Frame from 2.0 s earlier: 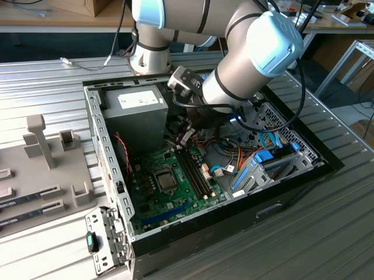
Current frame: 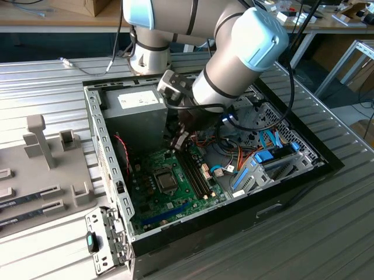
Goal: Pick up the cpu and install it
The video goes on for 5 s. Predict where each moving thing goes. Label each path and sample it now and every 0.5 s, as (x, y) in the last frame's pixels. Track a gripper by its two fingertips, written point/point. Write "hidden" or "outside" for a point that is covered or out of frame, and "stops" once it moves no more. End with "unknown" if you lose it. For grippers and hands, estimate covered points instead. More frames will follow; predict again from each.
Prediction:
gripper: (168, 147)/(168, 147) (169, 150)/(169, 151) (170, 154)/(170, 154) (172, 156)/(172, 156) (174, 161)/(174, 161) (177, 166)/(177, 166) (177, 166)/(177, 166) (176, 164)/(176, 164) (174, 164)/(174, 164) (175, 159)/(175, 160) (179, 159)/(179, 159)

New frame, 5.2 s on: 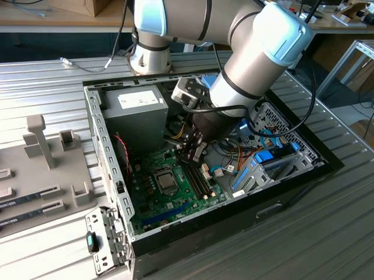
gripper: (181, 163)/(181, 163) (183, 165)/(183, 165) (183, 166)/(183, 166) (184, 162)/(184, 162) (182, 158)/(181, 158) (179, 159)/(179, 159) (178, 161)/(178, 161) (178, 166)/(178, 166) (180, 171)/(180, 171) stops

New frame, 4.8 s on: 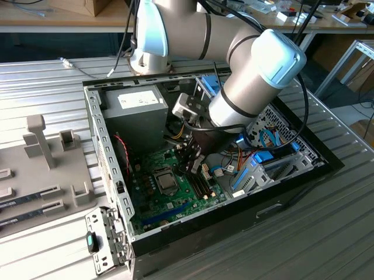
gripper: (180, 173)/(180, 174) (183, 173)/(183, 174) (183, 174)/(183, 174) (183, 176)/(182, 176) (182, 179)/(182, 179) (183, 182)/(183, 182) (183, 182)/(183, 183) (183, 183)/(183, 183) (183, 182)/(183, 183) (182, 182)/(182, 182) (183, 179)/(183, 180)

